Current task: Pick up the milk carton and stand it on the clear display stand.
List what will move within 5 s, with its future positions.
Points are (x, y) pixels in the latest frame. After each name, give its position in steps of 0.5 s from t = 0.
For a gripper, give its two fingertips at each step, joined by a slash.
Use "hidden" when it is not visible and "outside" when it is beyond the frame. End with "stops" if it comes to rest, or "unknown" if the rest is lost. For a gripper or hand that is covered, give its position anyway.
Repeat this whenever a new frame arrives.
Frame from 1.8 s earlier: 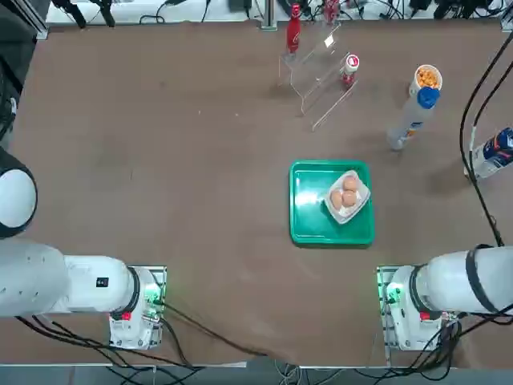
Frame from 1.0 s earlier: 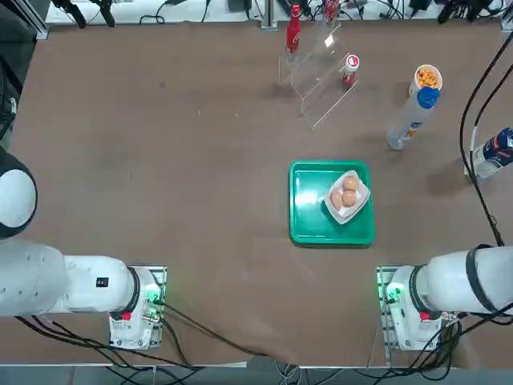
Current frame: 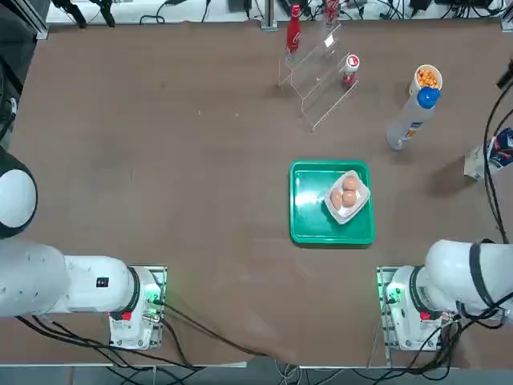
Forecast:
blue and white milk carton: (491, 154) (491, 154) (491, 154) (491, 154) (491, 154) (491, 154) (491, 153) (491, 152) (495, 112) (479, 63) (427, 46)
right gripper: (499, 87)/(511, 80) outside outside outside (510, 128)/(511, 138) (504, 132)/(511, 145) (506, 137)/(511, 146) (507, 136)/(511, 144) (511, 91)/(511, 96) (495, 31)/(502, 36) (437, 17)/(445, 21)

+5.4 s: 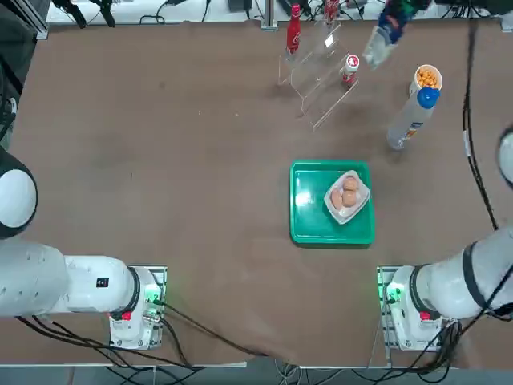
blue and white milk carton: (387, 33) (367, 35) (346, 38) (337, 41) (332, 45) (332, 44) stops
right gripper: (394, 6)/(402, 9) (371, 10)/(379, 12) (347, 13)/(355, 15) (337, 18)/(345, 19) (332, 22)/(339, 23) (330, 22)/(339, 22) (328, 22)/(339, 21) (324, 16)/(341, 12) outside outside outside

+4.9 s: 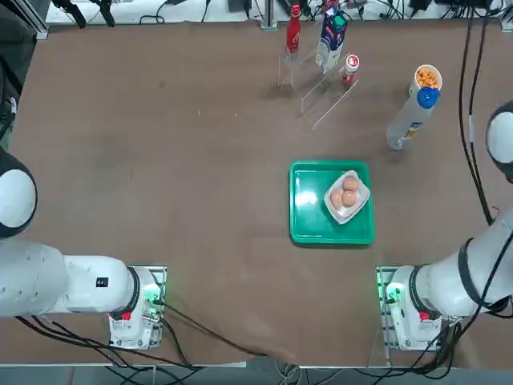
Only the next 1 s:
right gripper: outside (443, 9)/(473, 6) (449, 23)/(479, 18)

